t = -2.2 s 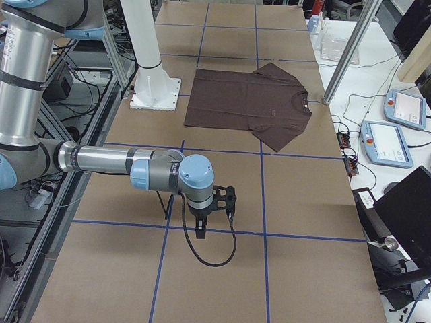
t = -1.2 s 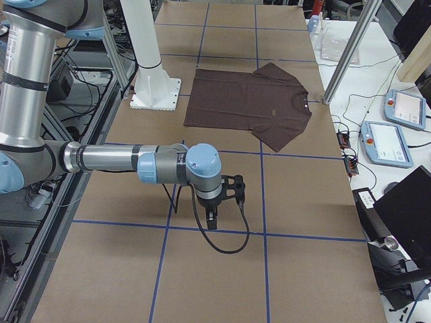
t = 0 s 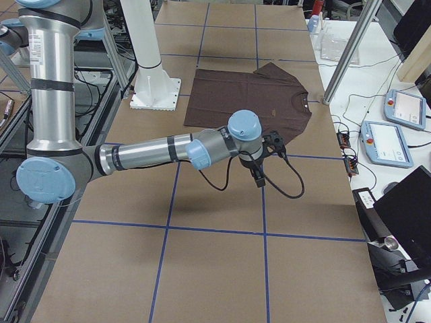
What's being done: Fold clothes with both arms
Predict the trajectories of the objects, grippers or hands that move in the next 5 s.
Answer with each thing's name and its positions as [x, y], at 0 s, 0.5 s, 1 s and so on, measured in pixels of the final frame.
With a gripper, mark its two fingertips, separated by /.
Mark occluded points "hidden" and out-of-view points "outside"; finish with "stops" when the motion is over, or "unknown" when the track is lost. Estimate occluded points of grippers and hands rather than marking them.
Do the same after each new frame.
robot's right gripper: [251, 162]/[259, 183] [265, 132]/[269, 150] [279, 127]/[280, 141] [278, 139]/[279, 149] [276, 143]/[277, 152] [276, 145]/[276, 153] [276, 145]/[276, 153] [277, 147]/[277, 148] [281, 132]/[281, 132] [282, 110]/[282, 110] [279, 102]/[279, 105]

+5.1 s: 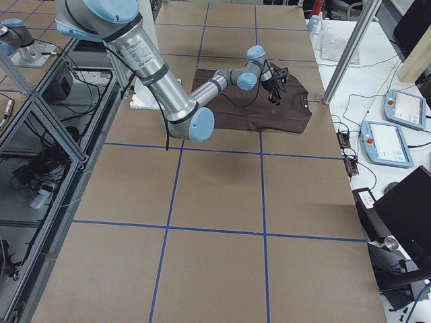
robot's left gripper: outside outside [266, 10]/[261, 15] [270, 37]/[269, 40] [275, 51]/[275, 54] [275, 57]/[275, 60] [273, 60]/[273, 63] [272, 61]/[272, 64] stops
robot's right gripper: [279, 100]/[278, 105] [277, 91]/[276, 103] [279, 105]/[282, 119] [277, 113]/[281, 128] [276, 114]/[280, 129] [275, 115]/[279, 130] [274, 117]/[278, 132] stops

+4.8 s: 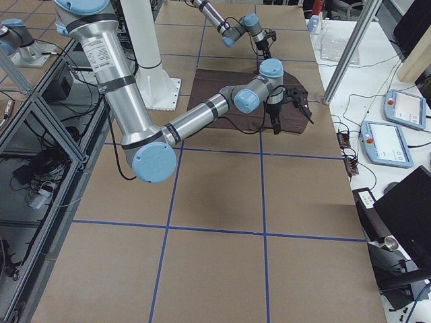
robot's left gripper: [271, 62]/[271, 65] [271, 64]/[271, 64] [271, 67]/[271, 67] [268, 76]/[268, 76] [266, 70]/[265, 76] [252, 58]/[250, 65] [228, 59]/[226, 65] [208, 66]/[207, 71] [203, 67]/[202, 72] [199, 68]/[198, 74] [198, 69]/[198, 74]
robot's right gripper: [272, 119]/[276, 133] [272, 118]/[276, 133] [272, 118]/[276, 133] [272, 118]/[276, 133] [270, 113]/[273, 128] [247, 95]/[246, 110] [213, 91]/[209, 104] [197, 99]/[193, 111] stops

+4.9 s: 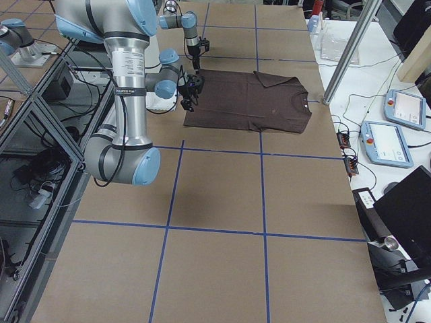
dark brown T-shirt: [246, 101] [246, 101] [246, 101] [246, 100] [246, 100] [245, 100] [245, 100] [245, 100] [245, 100] [241, 97] [235, 94]
robot's right gripper: [196, 99]/[192, 111] [197, 99]/[192, 111] [196, 102]/[191, 113] [189, 110]/[185, 117] [184, 119]/[181, 123] [187, 121]/[184, 125] [189, 122]/[186, 127] [189, 122]/[186, 127] [189, 123]/[186, 128] [189, 123]/[189, 123] [190, 118]/[190, 118]

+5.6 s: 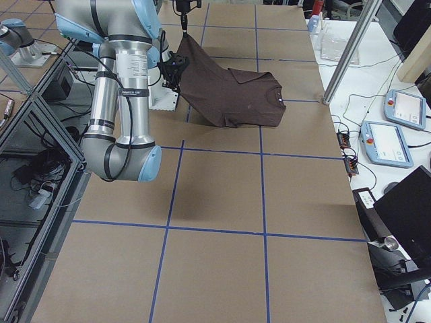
dark brown T-shirt: [228, 90] [232, 91] [236, 91] [241, 92] [243, 95] stops
robot's left gripper: [185, 38]/[185, 38] [195, 33]/[195, 33] [220, 34]/[220, 35] [242, 42]/[242, 42] [256, 58]/[256, 58] [260, 65]/[260, 66] [260, 62]/[259, 65] [246, 51]/[243, 58] [230, 58]/[228, 63] [221, 67]/[220, 70] [219, 70]/[219, 70]
robot's right gripper: [179, 93]/[179, 93] [188, 87]/[187, 87] [217, 88]/[217, 88] [245, 100]/[245, 100] [261, 112]/[261, 112] [265, 121]/[265, 122] [266, 117]/[264, 121] [265, 106]/[261, 117] stops

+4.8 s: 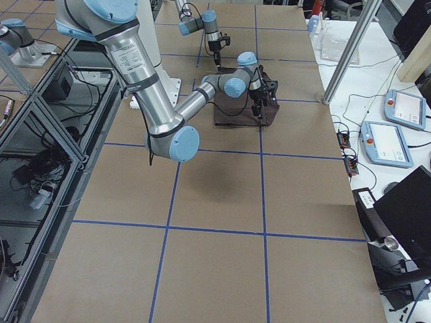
dark brown T-shirt: [245, 98] [246, 95] [248, 92] [258, 89] [268, 86] [274, 84] stops
robot's left gripper: [220, 69]/[219, 71] [220, 69]/[220, 69] [243, 60]/[243, 60] [278, 58]/[278, 58] [292, 55]/[292, 56] [281, 47]/[278, 53] [277, 46]/[275, 52] stops
robot's right gripper: [265, 107]/[261, 119] [265, 108]/[260, 120] [265, 107]/[260, 119] [265, 105]/[260, 117] [260, 100]/[256, 113] [264, 92]/[260, 104] [270, 93]/[267, 103] [267, 98]/[265, 106] [265, 100]/[263, 108] [264, 102]/[261, 109] [263, 103]/[261, 109]

